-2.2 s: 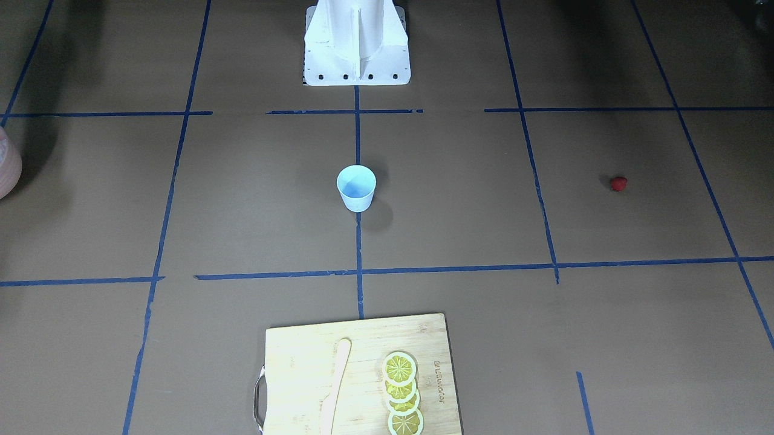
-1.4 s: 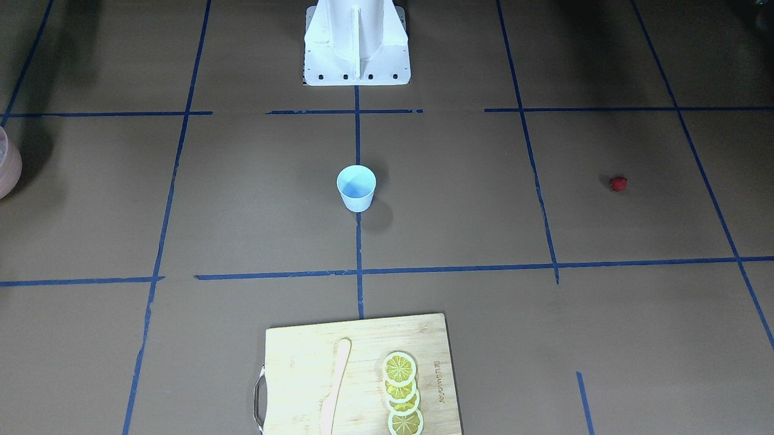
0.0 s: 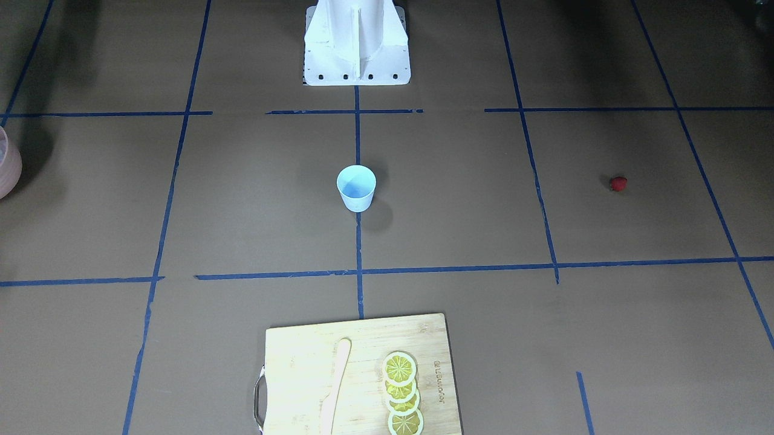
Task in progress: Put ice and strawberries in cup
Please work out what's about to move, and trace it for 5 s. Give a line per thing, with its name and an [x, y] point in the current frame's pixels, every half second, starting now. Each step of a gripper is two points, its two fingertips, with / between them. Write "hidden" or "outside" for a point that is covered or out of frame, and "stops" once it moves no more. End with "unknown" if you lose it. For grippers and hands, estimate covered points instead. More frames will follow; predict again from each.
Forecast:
clear ice cube: hidden hidden hidden hidden hidden hidden hidden hidden [120, 171] [202, 163] [260, 164]
robot's right gripper: outside outside outside outside outside outside outside outside [146, 163]/[131, 167] [274, 143]/[260, 146] [335, 151]/[324, 153]

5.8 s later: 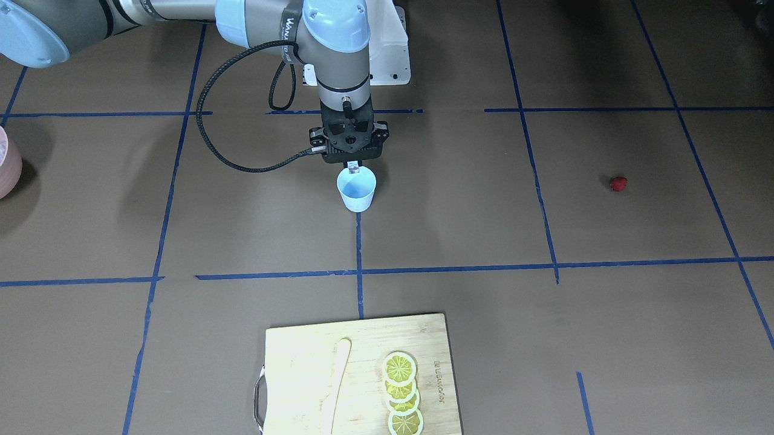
clear ice cube: [352, 167] [353, 176] [355, 185] [356, 192] stops
robot's right gripper: [359, 165]/[348, 166] [366, 175]/[355, 176] [366, 176]/[355, 178] [373, 174]/[346, 177] [378, 168]/[334, 173] [319, 169]/[263, 170] [195, 158]/[130, 163] [78, 142]/[6, 153] outside outside outside

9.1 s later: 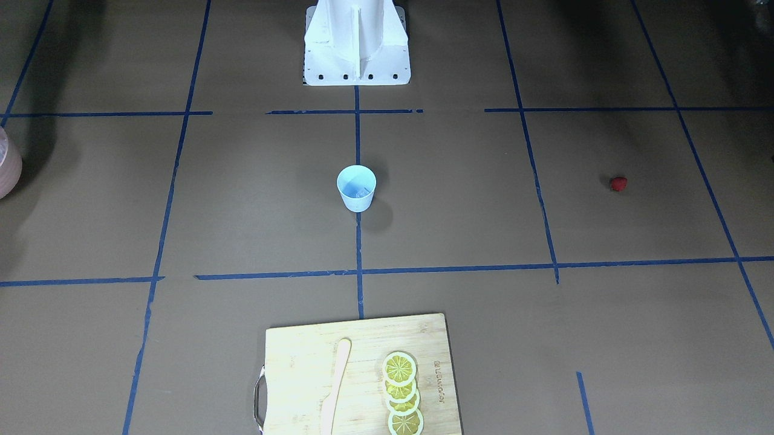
clear ice cube: hidden hidden hidden hidden hidden hidden [220, 122] [302, 139] hidden hidden hidden
robot's left gripper: outside outside outside outside outside/[773, 165] outside/[770, 168] outside/[750, 174] outside/[742, 174] stops
robot's right gripper: outside outside outside outside outside [113, 137]/[98, 141] [227, 120]/[214, 124] [316, 135]/[305, 138] [361, 160]/[351, 162] [363, 171]/[353, 173] [363, 172]/[352, 174]

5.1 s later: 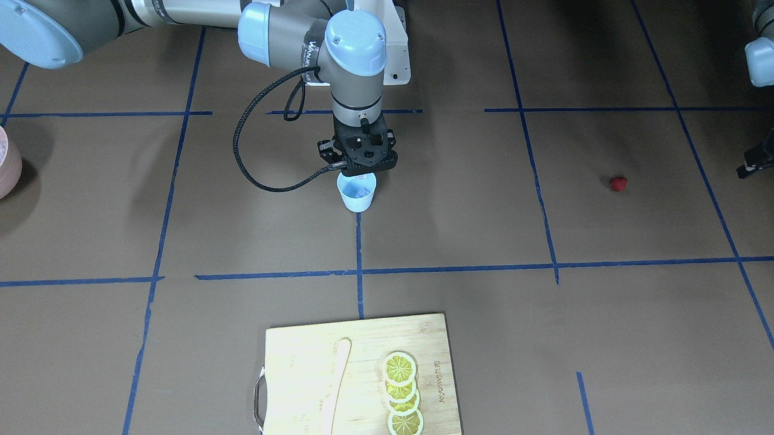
robot's right gripper: [364, 172]/[352, 174] [374, 168]/[344, 174] [381, 165]/[337, 173] [323, 146]/[270, 154] [158, 148]/[95, 160] [3, 143]/outside outside outside outside outside outside

